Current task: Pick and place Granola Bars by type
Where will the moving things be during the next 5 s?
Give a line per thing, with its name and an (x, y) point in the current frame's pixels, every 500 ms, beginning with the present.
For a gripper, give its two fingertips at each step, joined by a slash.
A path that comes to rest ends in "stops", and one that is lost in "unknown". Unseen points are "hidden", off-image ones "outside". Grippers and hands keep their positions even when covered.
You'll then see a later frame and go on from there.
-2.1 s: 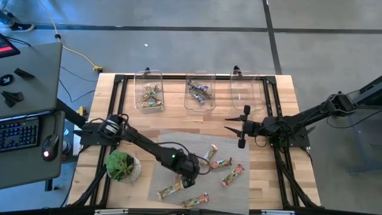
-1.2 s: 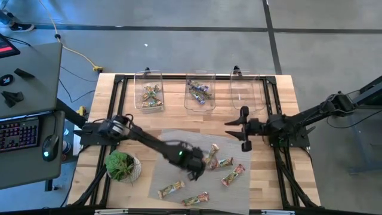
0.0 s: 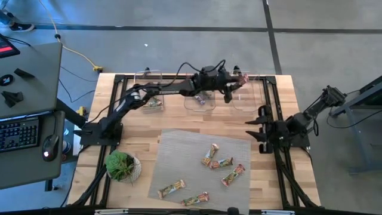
pink granola bar: (240, 82) (238, 90) (239, 94) (239, 95) (242, 105) (241, 109) stops
pink granola bar: (233, 175) (233, 175) (233, 175) (233, 175) (233, 175) (233, 175) (233, 175) (233, 175) (234, 178) (235, 172) (242, 119)
robot's left gripper: (241, 82)/(242, 86) (239, 87)/(241, 91) (241, 92)/(242, 96) (240, 91)/(241, 96) (240, 86)/(241, 94) (230, 78)/(231, 86) (213, 70)/(215, 78) stops
robot's right gripper: (246, 131)/(245, 124) (246, 130)/(246, 123) (244, 132)/(244, 125) (243, 133)/(243, 126) (241, 131)/(242, 124) (238, 147)/(237, 141) (238, 172)/(236, 168) (237, 179)/(233, 171) (236, 176)/(232, 169) (238, 180)/(236, 176) (242, 117)/(243, 114)

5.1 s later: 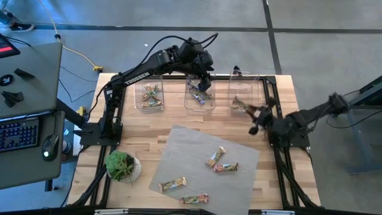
pink granola bar: (244, 106) (244, 88) (242, 88) (240, 89) (240, 90) (241, 91) (242, 93) hidden hidden (242, 94) (242, 94)
robot's right gripper: (244, 110)/(246, 107) (244, 93)/(247, 90) (241, 99)/(243, 97) (241, 97)/(243, 95) (244, 95)/(245, 93) (245, 93)/(246, 90) (245, 93)/(247, 88) (242, 95)/(244, 89) (237, 120)/(237, 114) (235, 154)/(233, 146) (229, 173)/(226, 166)

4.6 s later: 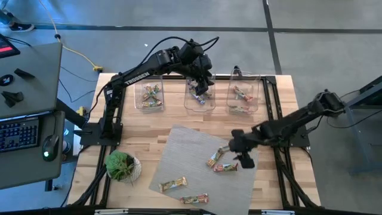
pink granola bar: (226, 168) (226, 168) (226, 168) (226, 167) (237, 133) (244, 101) (242, 97) (241, 101) stops
robot's left gripper: (212, 75)/(214, 84) (212, 75)/(214, 83) (211, 76)/(213, 84) (211, 76)/(213, 84) (211, 76)/(213, 84) (211, 76)/(213, 84) (211, 76)/(213, 84) (211, 76)/(213, 84) (201, 80)/(203, 88) (194, 93)/(197, 102) (180, 121)/(183, 131)
robot's right gripper: (233, 159)/(231, 152) (228, 170)/(226, 163) (227, 172)/(225, 164) (228, 169)/(227, 166) (229, 139)/(229, 136) (244, 93)/(245, 91) (242, 98)/(244, 94) (240, 91)/(243, 86) (225, 118)/(225, 111) (217, 155)/(214, 148) (215, 164)/(212, 157)

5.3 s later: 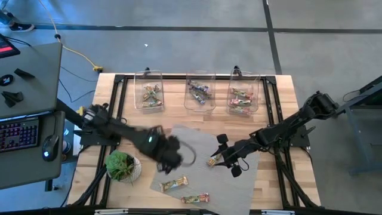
yellow granola bar: (174, 184) (174, 184) (174, 184) (174, 184) hidden (171, 182) hidden hidden hidden (153, 95) (153, 93)
robot's left gripper: (165, 141)/(167, 151) (178, 166)/(178, 175) (176, 168)/(178, 177) (176, 180)/(176, 189) (179, 177)/(179, 186) (175, 172)/(176, 181) (176, 172)/(177, 178) (182, 163)/(183, 167) (170, 110)/(172, 114) (147, 88)/(150, 90) (154, 90)/(157, 92)

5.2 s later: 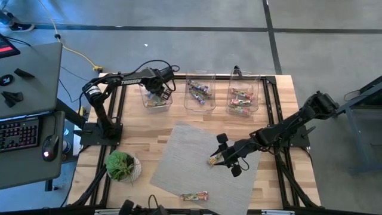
robot's left gripper: (154, 89)/(157, 91) (154, 87)/(157, 89) (155, 87)/(158, 90) (155, 86)/(158, 88) (156, 85)/(158, 87) (158, 89)/(161, 91) (155, 87)/(161, 92) (165, 91)/(171, 96) (173, 117)/(178, 126) (179, 146)/(182, 155) (184, 156)/(186, 165)

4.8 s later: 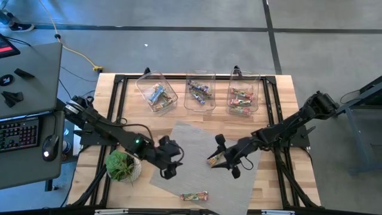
yellow granola bar: (218, 158) (217, 158) (217, 158) (218, 158) (217, 156) (213, 154) (185, 125) (165, 102) (160, 98) (159, 100) (157, 103)
robot's left gripper: (181, 154)/(183, 164) (184, 156)/(186, 165) (185, 153)/(187, 163) (184, 154)/(186, 164) (184, 154)/(186, 164) (184, 155)/(186, 165) (179, 154)/(179, 164) (173, 128)/(175, 140) stops
robot's right gripper: (211, 167)/(208, 160) (212, 163)/(209, 157) (217, 159)/(214, 154) (217, 161)/(214, 157) (218, 159)/(214, 153) (216, 159)/(214, 156) (185, 135)/(184, 130) (164, 100)/(164, 96) (162, 97)/(163, 93) (162, 96)/(164, 91) (165, 105)/(165, 98)

